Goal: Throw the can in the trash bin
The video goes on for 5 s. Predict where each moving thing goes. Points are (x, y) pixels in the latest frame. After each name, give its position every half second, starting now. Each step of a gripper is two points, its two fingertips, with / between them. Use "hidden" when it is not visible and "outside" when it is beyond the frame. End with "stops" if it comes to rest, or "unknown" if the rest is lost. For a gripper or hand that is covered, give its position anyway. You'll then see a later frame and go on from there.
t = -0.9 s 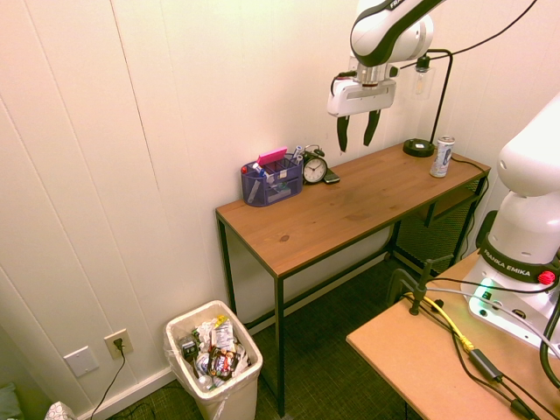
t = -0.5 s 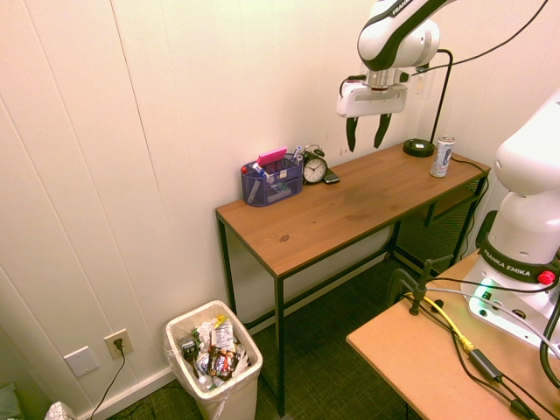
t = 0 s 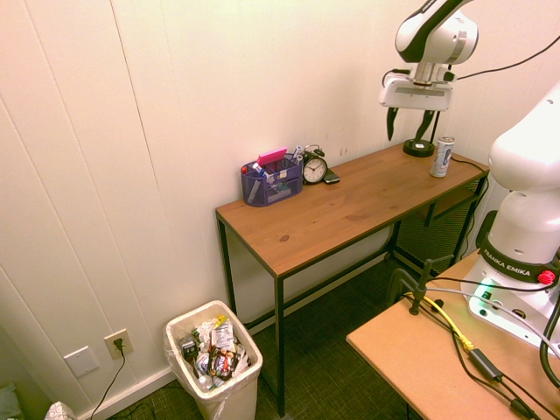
white drink can: (442, 157) (442, 157) (442, 157) (442, 157) (441, 157) (439, 157) (436, 157) (428, 157) (397, 125) (333, 122) (262, 138)
robot gripper: (389, 141)/(415, 144) (421, 158)/(447, 162) (427, 156)/(454, 159) (430, 153)/(457, 156) (428, 153)/(454, 157) (428, 157)/(449, 160) (428, 160)/(444, 163) (419, 160)/(434, 164) (388, 130)/(401, 133) (322, 128)/(339, 131) (250, 148)/(272, 148)

